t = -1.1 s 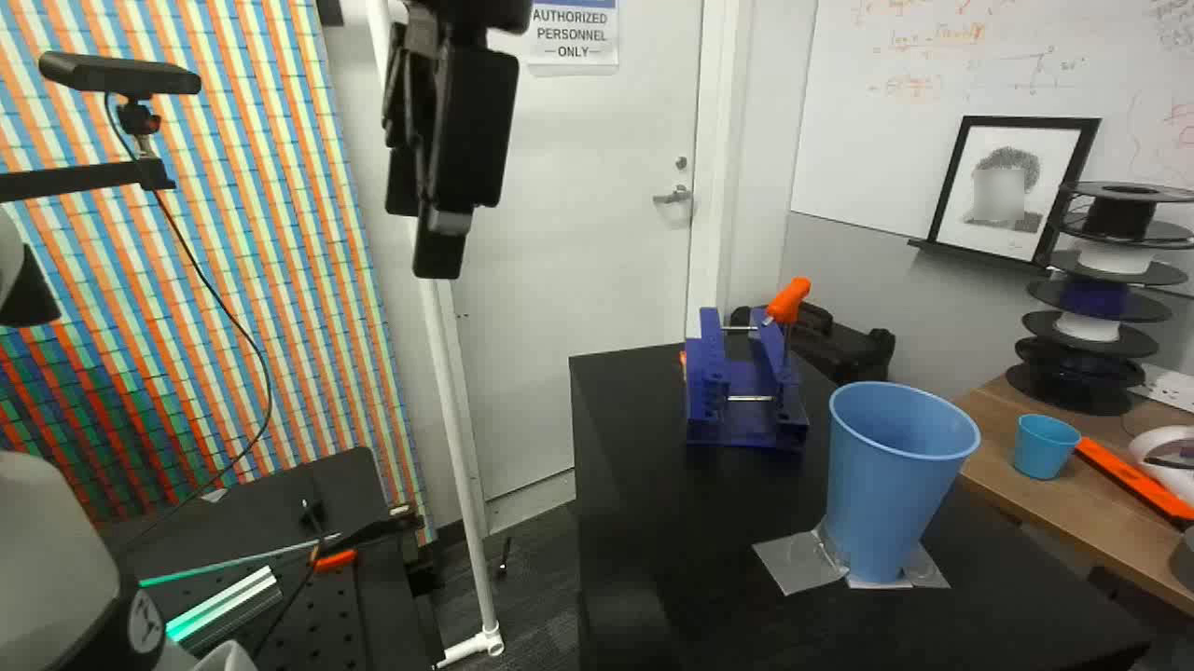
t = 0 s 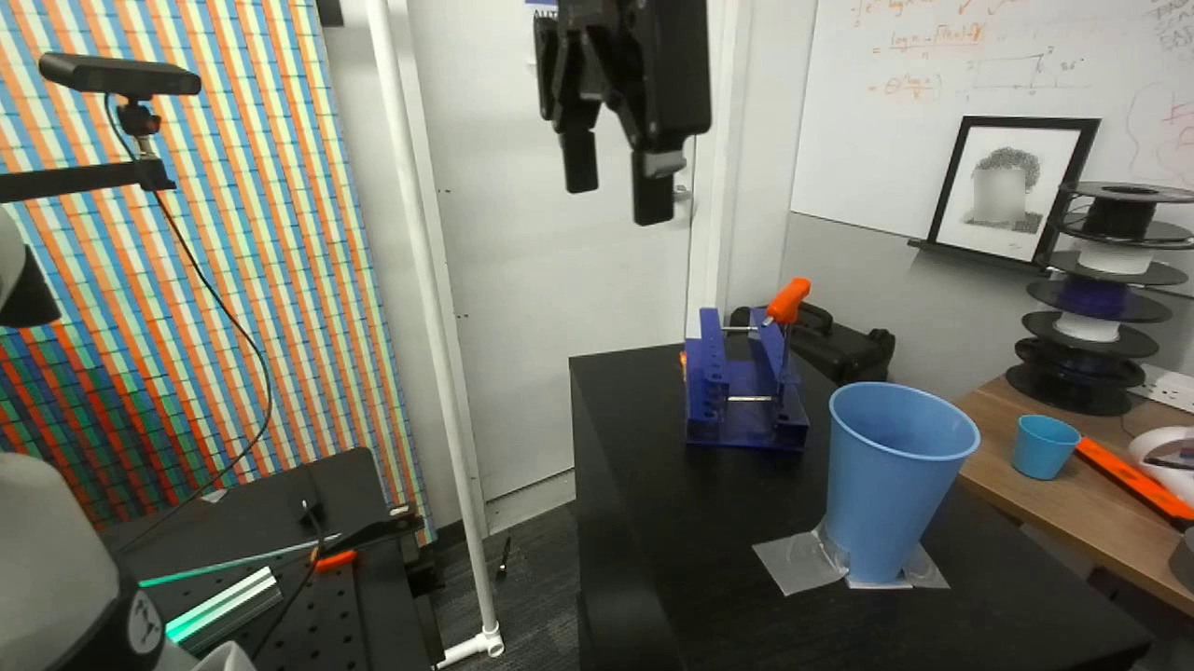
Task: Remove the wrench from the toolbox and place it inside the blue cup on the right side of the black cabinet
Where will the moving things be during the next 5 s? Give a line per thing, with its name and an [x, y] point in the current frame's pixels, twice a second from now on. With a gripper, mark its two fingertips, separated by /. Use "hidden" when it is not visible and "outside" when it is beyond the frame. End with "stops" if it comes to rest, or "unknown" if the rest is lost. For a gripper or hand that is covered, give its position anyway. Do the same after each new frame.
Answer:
orange T-handle hex wrench: [785, 330] [785, 330] [785, 330] [785, 330] [787, 326] [801, 278] [846, 176] [890, 187] [862, 285] [861, 282] [868, 198]
gripper: [653, 223]/[586, 197] [812, 252]/[725, 229] [856, 281]/[773, 256] [822, 308]/[762, 288] [801, 316]/[783, 309] [821, 274]/[803, 268] [867, 147]/[845, 145] [954, 153]/[926, 150] [885, 294]/[865, 284] [903, 277]/[882, 268] [907, 169]/[886, 165]

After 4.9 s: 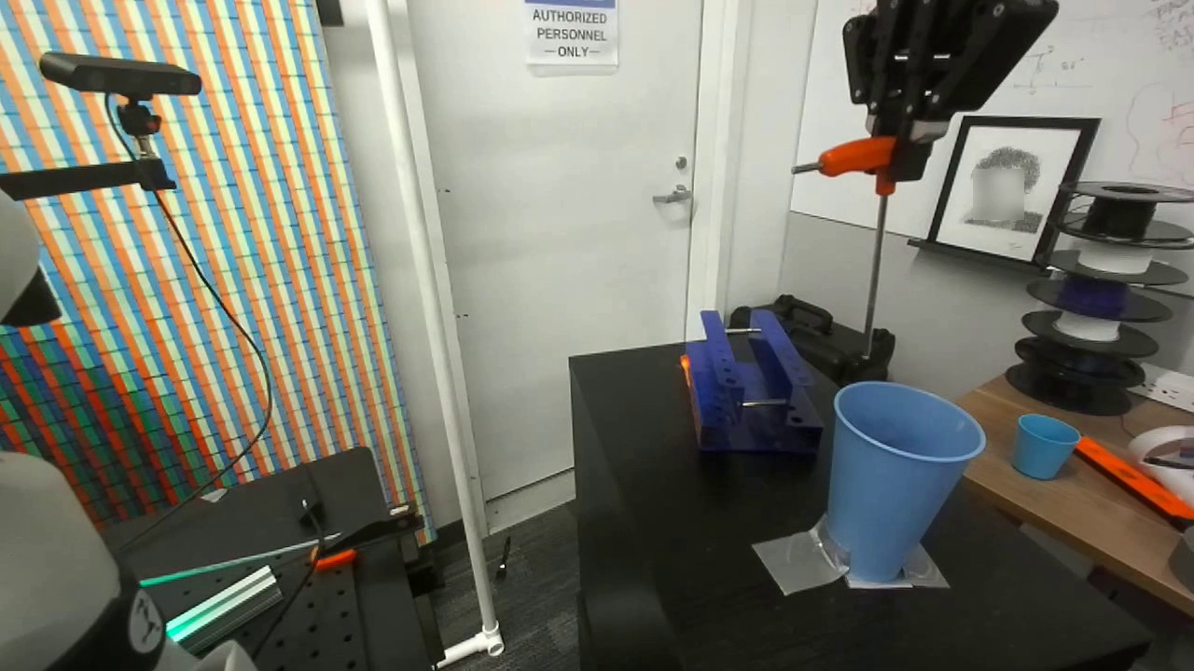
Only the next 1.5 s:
orange T-handle hex wrench: [866, 205] [868, 195] [871, 265] [909, 354]
gripper: [904, 186]/[883, 181] [904, 170]/[885, 168] [910, 244]/[892, 239] [943, 366]/[922, 351]

